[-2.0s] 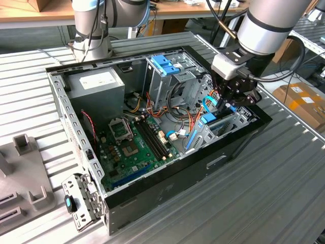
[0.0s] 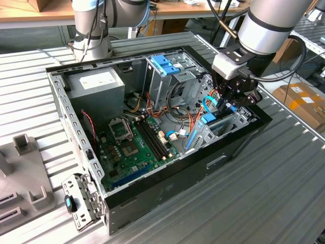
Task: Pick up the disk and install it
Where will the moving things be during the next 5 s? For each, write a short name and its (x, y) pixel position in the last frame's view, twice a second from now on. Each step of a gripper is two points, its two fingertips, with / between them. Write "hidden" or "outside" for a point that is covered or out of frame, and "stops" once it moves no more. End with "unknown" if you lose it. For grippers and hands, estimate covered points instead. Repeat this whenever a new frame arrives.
gripper: (221, 105)/(223, 107) (221, 106)/(223, 108) (221, 107)/(222, 109) (220, 109)/(222, 110) (220, 109)/(222, 111) (218, 107)/(224, 113) (219, 107)/(224, 112) (220, 104)/(226, 110) (220, 104)/(226, 110) (215, 107)/(221, 112) (215, 107)/(221, 112)

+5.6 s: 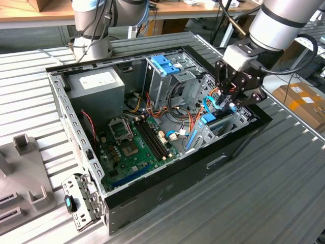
black SATA power connector with colored wires: (221, 106) (222, 105) (223, 105) (223, 104) (224, 104) (223, 102) (222, 100) stops
gripper: (221, 103)/(227, 109) (224, 102)/(230, 108) (225, 102)/(231, 107) (225, 102)/(231, 107) (225, 101)/(230, 107) (223, 100)/(229, 105) (221, 98)/(227, 103) stops

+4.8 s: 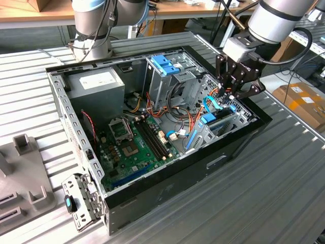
black SATA power connector with colored wires: (221, 98) (221, 98) (221, 98) (222, 97) (224, 96) (225, 96) (227, 95) (228, 93) (230, 92) stops
gripper: (221, 97)/(227, 102) (221, 96)/(227, 102) (222, 96)/(227, 101) (223, 95)/(228, 100) (223, 94)/(229, 100) (225, 93)/(231, 99) (227, 92)/(233, 97) (229, 90)/(235, 95) (231, 88)/(236, 93) stops

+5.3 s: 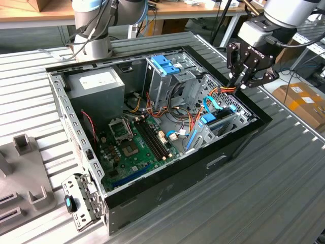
gripper: (232, 87)/(237, 92) (232, 87)/(237, 92) (232, 86)/(238, 92) (236, 85)/(242, 90) (240, 84)/(245, 89) (240, 84)/(246, 89) (239, 83)/(247, 89) stops

